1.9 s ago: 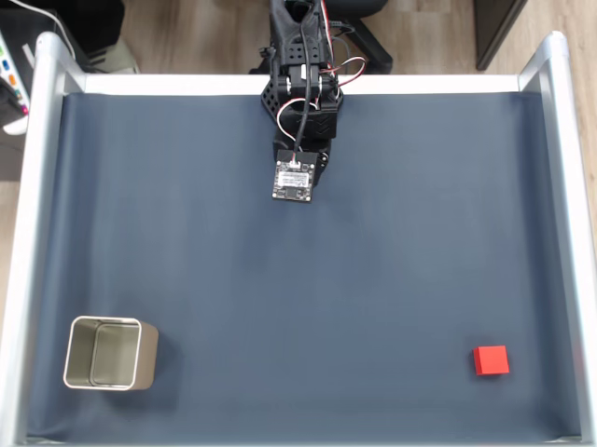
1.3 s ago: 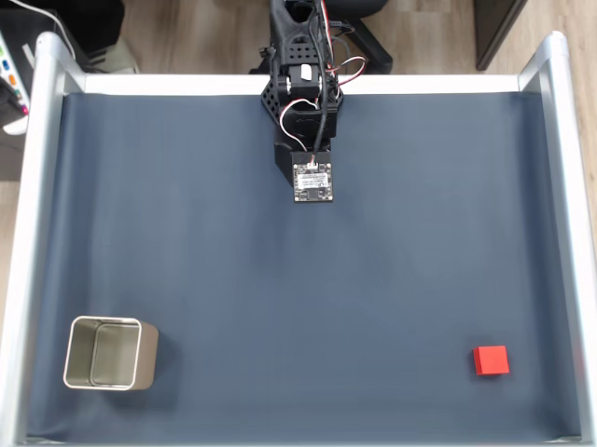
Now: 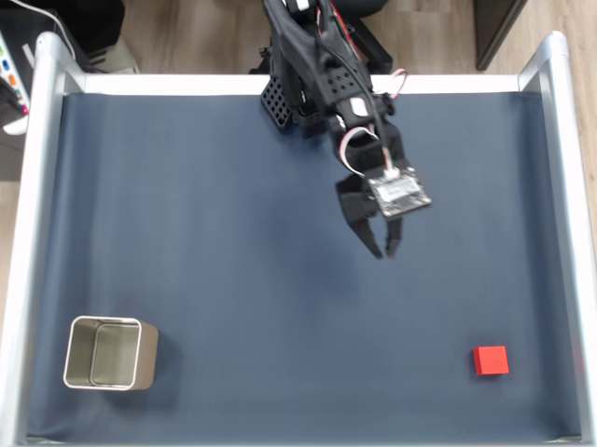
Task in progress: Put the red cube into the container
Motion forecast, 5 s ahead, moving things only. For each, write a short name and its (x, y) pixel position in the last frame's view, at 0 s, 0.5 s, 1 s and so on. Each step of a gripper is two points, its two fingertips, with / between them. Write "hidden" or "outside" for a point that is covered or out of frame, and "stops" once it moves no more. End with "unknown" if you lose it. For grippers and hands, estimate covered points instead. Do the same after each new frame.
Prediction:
red cube: (491, 360) (491, 360) (491, 360) (491, 360) (491, 360) (491, 360) (492, 360) (493, 360) (490, 358) (485, 355) (428, 348)
gripper: (385, 257)/(385, 257) (431, 298)/(440, 295) (452, 325)/(482, 313) (455, 345)/(495, 326) (457, 354)/(499, 337) (475, 368)/(520, 350) (485, 372)/(526, 351) (488, 376)/(523, 354) (489, 376)/(504, 366) (476, 370)/(491, 360) (419, 356)/(437, 349)

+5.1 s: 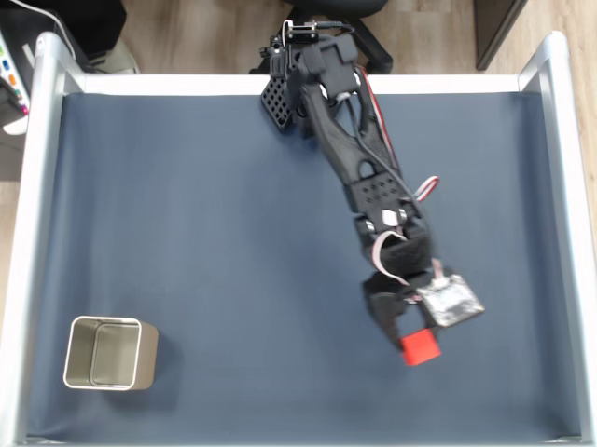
red cube: (420, 346) (284, 351) (191, 358) (119, 351) (106, 352) (94, 352) (101, 354) (108, 356) (114, 358) (122, 362) (123, 363)
gripper: (405, 357)/(424, 350) (275, 358)/(295, 359) (180, 364)/(200, 371) (102, 344)/(120, 355) (86, 344)/(103, 356) (83, 350)/(99, 361) (84, 352)/(99, 363) (81, 351)/(97, 363) (75, 351)/(101, 371) (74, 350)/(104, 373) (72, 349)/(80, 356)

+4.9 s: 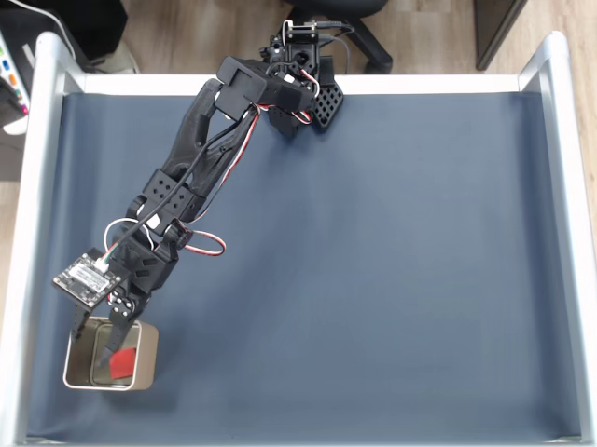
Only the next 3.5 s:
gripper: (71, 350)/(88, 363) (114, 352)/(114, 352) (269, 319)/(269, 319) (311, 256)/(312, 256) (307, 223)/(307, 223) (304, 199)/(304, 199) (303, 188)/(303, 188) (303, 188)/(303, 188)

